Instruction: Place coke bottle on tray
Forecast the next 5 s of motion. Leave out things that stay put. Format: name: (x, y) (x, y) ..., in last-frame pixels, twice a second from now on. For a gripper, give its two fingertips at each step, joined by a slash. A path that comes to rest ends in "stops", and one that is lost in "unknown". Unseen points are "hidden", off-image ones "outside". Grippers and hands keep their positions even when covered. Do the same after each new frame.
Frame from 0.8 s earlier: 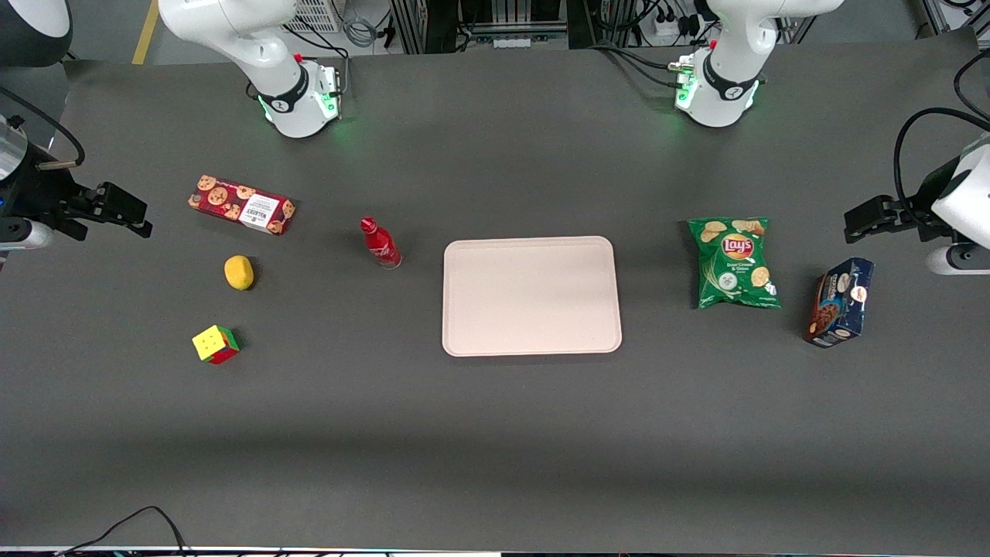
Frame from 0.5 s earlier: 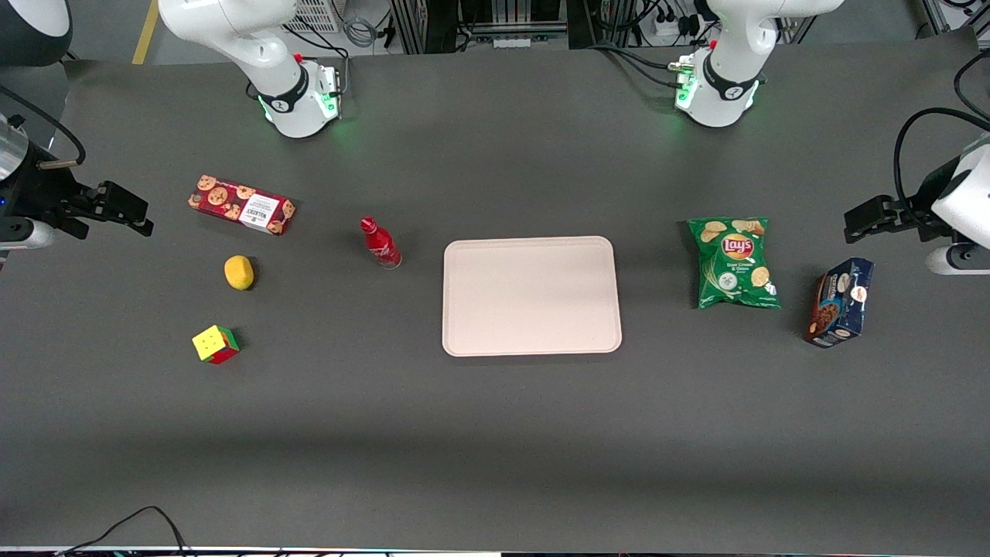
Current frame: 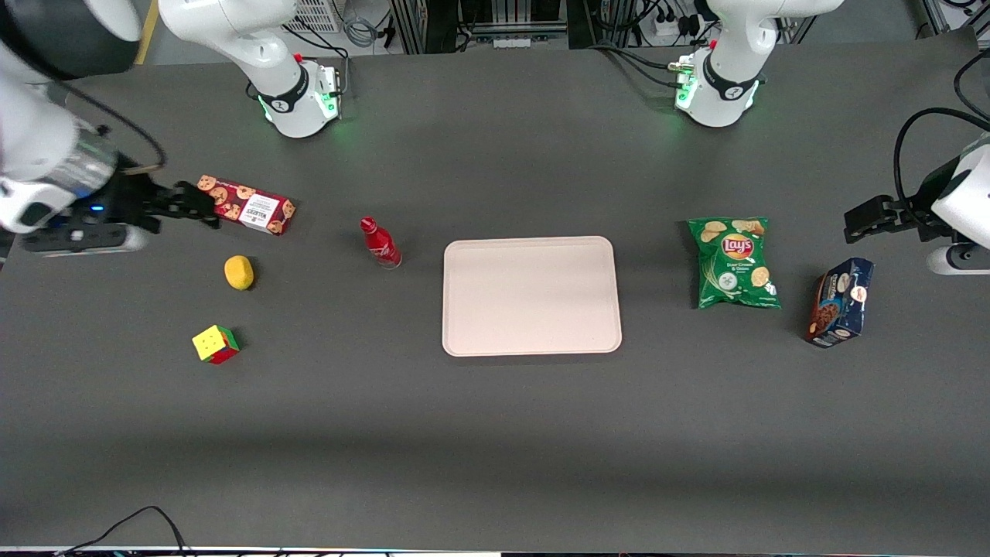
red coke bottle: (381, 243) (381, 243) (381, 243) (381, 243) (381, 243) (381, 243) (382, 243) (381, 239) (374, 232) (401, 244) (453, 270)
gripper: (166, 228)/(221, 223) (287, 227)/(336, 222) (336, 223)/(380, 219) (342, 226)/(384, 222) (348, 230)/(386, 227) (354, 231)/(385, 229) (364, 232)/(378, 231) (363, 230)/(377, 229) (351, 211)/(367, 211) (380, 220)/(398, 221) (439, 252)/(456, 255)

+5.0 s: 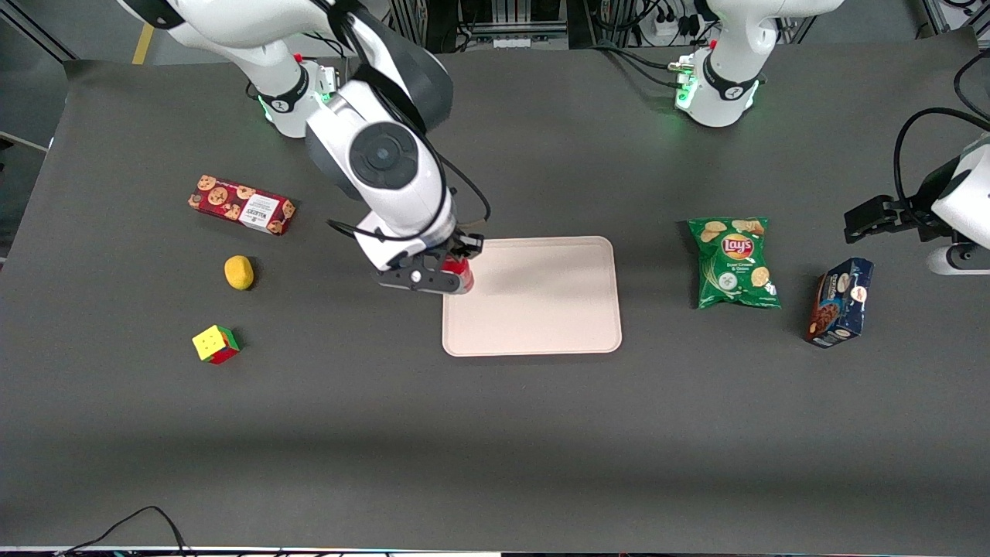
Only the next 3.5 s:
red coke bottle: (456, 272) (467, 302) (473, 303) stops
gripper: (441, 254)/(458, 257) (455, 288)/(471, 290) (463, 295)/(479, 298) (459, 294)/(486, 298) (449, 293)/(494, 301) (372, 294)/(422, 298) (219, 259)/(272, 255) (138, 218)/(190, 214)

